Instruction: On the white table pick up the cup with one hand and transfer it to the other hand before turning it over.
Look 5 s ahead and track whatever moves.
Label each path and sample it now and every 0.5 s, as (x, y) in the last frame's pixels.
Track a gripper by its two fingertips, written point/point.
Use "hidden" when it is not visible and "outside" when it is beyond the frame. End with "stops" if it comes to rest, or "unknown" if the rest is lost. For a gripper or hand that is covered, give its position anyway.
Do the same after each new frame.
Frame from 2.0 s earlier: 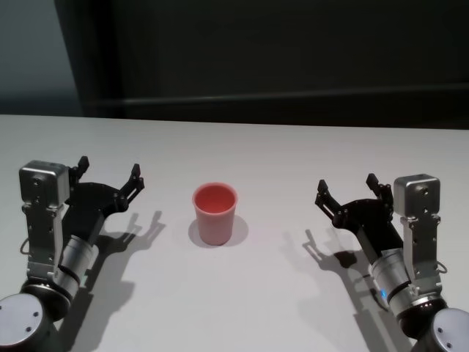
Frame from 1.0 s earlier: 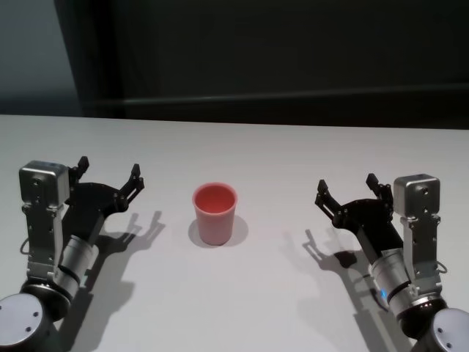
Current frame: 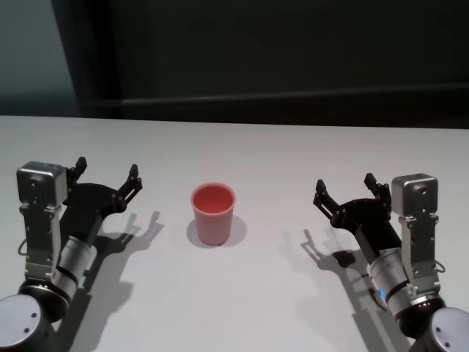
robot's left gripper: (86, 161)/(133, 168) (86, 161)/(133, 168) (86, 161)/(133, 168) (86, 161)/(133, 168) (86, 161)/(133, 168) (86, 161)/(133, 168) (86, 161)/(133, 168) (86, 161)/(133, 168) (87, 160)/(134, 167) (86, 150)/(133, 162) (87, 120)/(132, 145)

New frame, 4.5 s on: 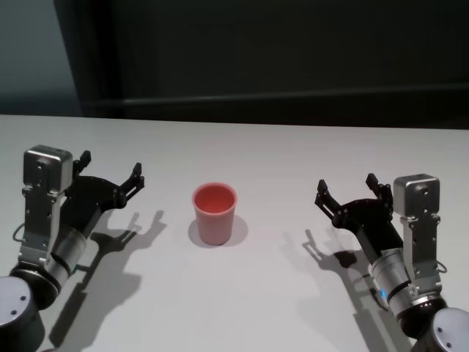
robot's left gripper: (86, 150)/(133, 162) (87, 120)/(132, 145) (115, 99)/(150, 141) (152, 117)/(169, 168) (179, 147)/(181, 199) (199, 167)/(191, 217) (213, 179)/(199, 226) (217, 189)/(200, 234) (218, 198)/(199, 242) (219, 208)/(202, 247) (217, 219)/(206, 244)

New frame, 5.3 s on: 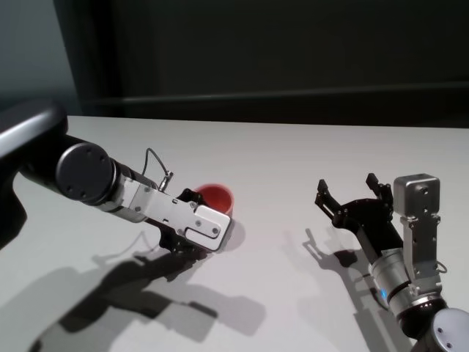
pink plastic cup: (213, 214) (209, 208) (202, 183) (213, 135) (236, 97) (262, 71) (283, 66) (291, 65) stops
robot's left gripper: (214, 223)/(207, 239) (209, 221)/(208, 226) (211, 194)/(211, 198) (223, 150)/(225, 153) (247, 109)/(248, 112) (273, 86)/(274, 88) (294, 80)/(295, 83) (303, 76)/(305, 79) stops

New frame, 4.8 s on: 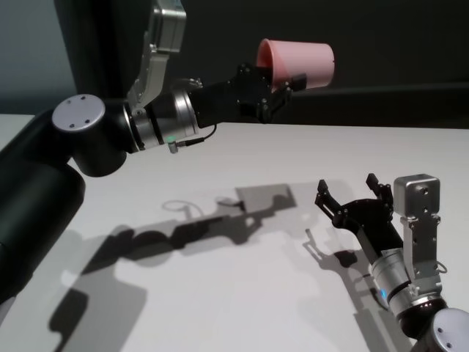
robot's right gripper: (322, 181)/(367, 176) (318, 184)/(361, 181) (320, 175)/(357, 179) (329, 151)/(354, 162) (327, 133)/(340, 149) (329, 123)/(330, 142) (328, 122)/(329, 141) (330, 121)/(328, 141) (346, 103)/(335, 124) (359, 79)/(339, 103) (352, 71)/(328, 97)

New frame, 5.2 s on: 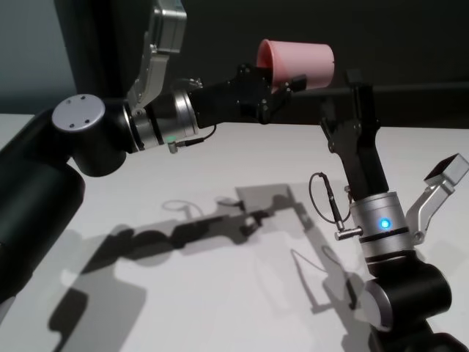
robot's right gripper: (349, 70)/(324, 97) (347, 69)/(322, 95) (348, 63)/(322, 90) (342, 57)/(317, 84) (338, 51)/(313, 78) (335, 44)/(310, 72) (326, 43)/(302, 71) (320, 44)/(297, 72) stops

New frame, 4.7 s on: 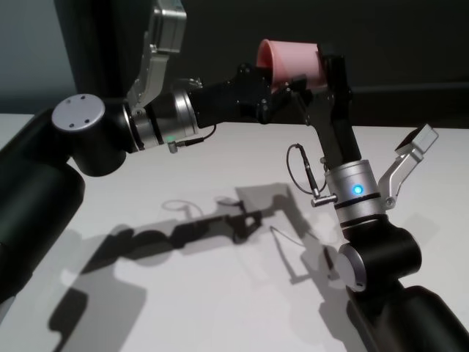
robot's left gripper: (305, 78)/(306, 80) (305, 78)/(306, 80) (305, 78)/(306, 80) (305, 77)/(307, 81) (305, 73)/(311, 84) (285, 70)/(300, 93) (235, 74)/(261, 104) (178, 87)/(216, 109) (131, 104)/(175, 116) (127, 119)/(172, 129) (139, 133)/(184, 142)

